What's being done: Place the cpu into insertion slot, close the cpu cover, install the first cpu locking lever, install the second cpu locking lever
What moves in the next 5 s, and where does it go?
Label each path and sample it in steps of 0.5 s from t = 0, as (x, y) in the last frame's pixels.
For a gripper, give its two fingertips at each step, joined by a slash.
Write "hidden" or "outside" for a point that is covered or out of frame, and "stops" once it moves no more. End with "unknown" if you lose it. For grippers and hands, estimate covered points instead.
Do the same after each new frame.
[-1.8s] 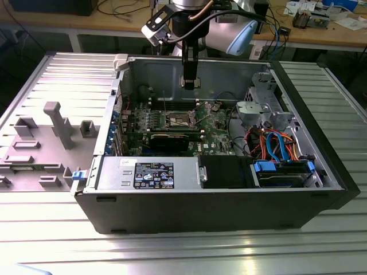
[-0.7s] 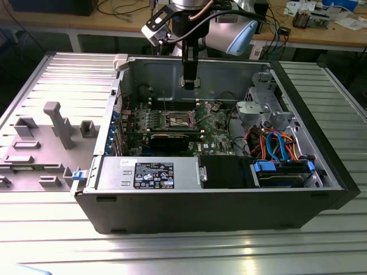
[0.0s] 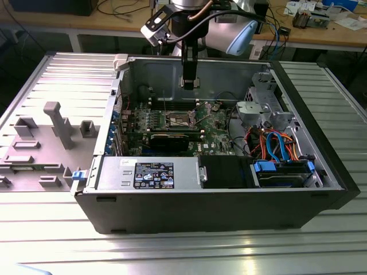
silver CPU chip: (189, 82) (186, 91) (184, 96) (184, 96) (184, 97) (184, 99) (183, 102) (183, 105) (183, 106) (183, 107) (182, 109)
gripper: (188, 89)/(188, 78) (184, 101)/(183, 90) (184, 103)/(183, 91) (184, 103)/(183, 91) (184, 103)/(183, 92) (183, 105)/(182, 94) (183, 108)/(182, 97) (183, 111)/(182, 100) (183, 112)/(182, 101) stops

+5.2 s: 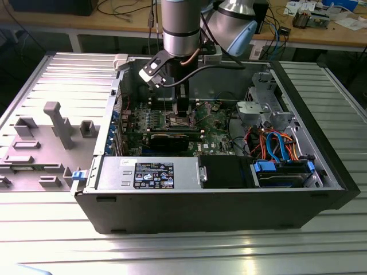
silver CPU chip: (182, 110) (181, 112) (181, 114) (181, 115) stops
gripper: (182, 115)/(181, 104) (181, 118)/(180, 107) (181, 120)/(180, 109) (181, 121)/(180, 110) (181, 121)/(180, 110) (181, 121)/(180, 110) (181, 122)/(180, 111) stops

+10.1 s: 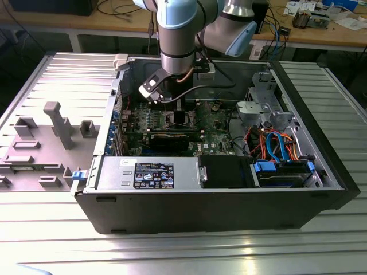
gripper: (179, 127)/(178, 114) (179, 126)/(178, 114) (179, 124)/(178, 111) (179, 122)/(178, 109) (179, 121)/(178, 111) (179, 117)/(179, 115) stops

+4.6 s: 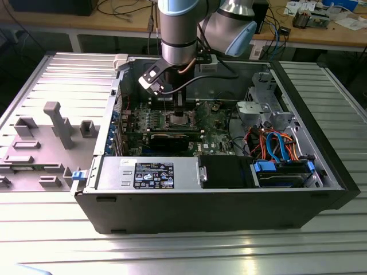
gripper: (179, 115)/(179, 115) (179, 114)/(179, 114) (179, 112)/(179, 112) (179, 110)/(179, 110) (179, 108)/(179, 108) (180, 108)/(180, 107) (177, 107)/(177, 107) (177, 107)/(177, 107) (177, 105)/(177, 105) (178, 105)/(178, 105) (180, 105)/(180, 105)

